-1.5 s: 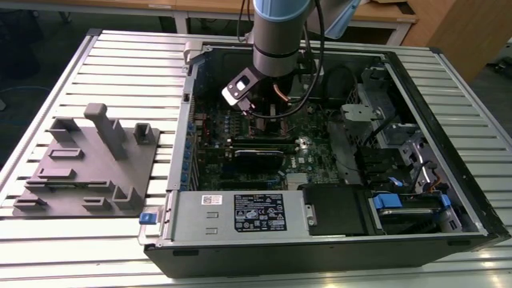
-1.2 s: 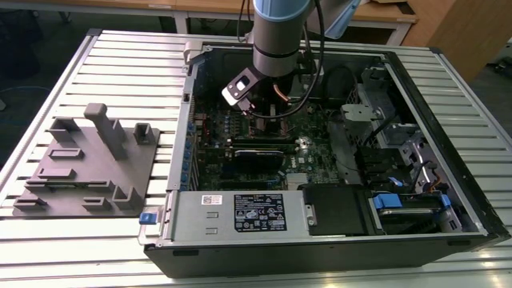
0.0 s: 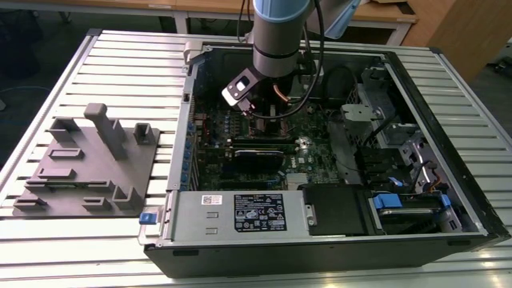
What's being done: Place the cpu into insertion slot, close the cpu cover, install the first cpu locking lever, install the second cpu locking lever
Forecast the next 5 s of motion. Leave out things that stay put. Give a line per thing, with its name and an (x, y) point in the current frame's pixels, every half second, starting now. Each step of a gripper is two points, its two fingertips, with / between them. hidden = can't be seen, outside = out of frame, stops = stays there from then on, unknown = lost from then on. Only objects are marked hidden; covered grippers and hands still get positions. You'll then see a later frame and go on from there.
gripper: (269, 135)/(268, 120) (269, 136)/(268, 118) (269, 136)/(268, 118) (269, 136)/(268, 118) (269, 135)/(268, 117) (269, 133)/(268, 115) (269, 131)/(268, 114) (269, 126)/(268, 118) (269, 123)/(269, 121) stops

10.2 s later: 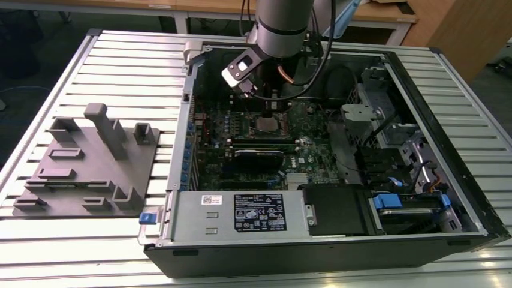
gripper: (267, 117)/(267, 117) (267, 117)/(267, 117) (267, 117)/(267, 117) (267, 115)/(267, 115) (268, 113)/(268, 113) (268, 111)/(268, 110) (268, 108)/(268, 108) stops

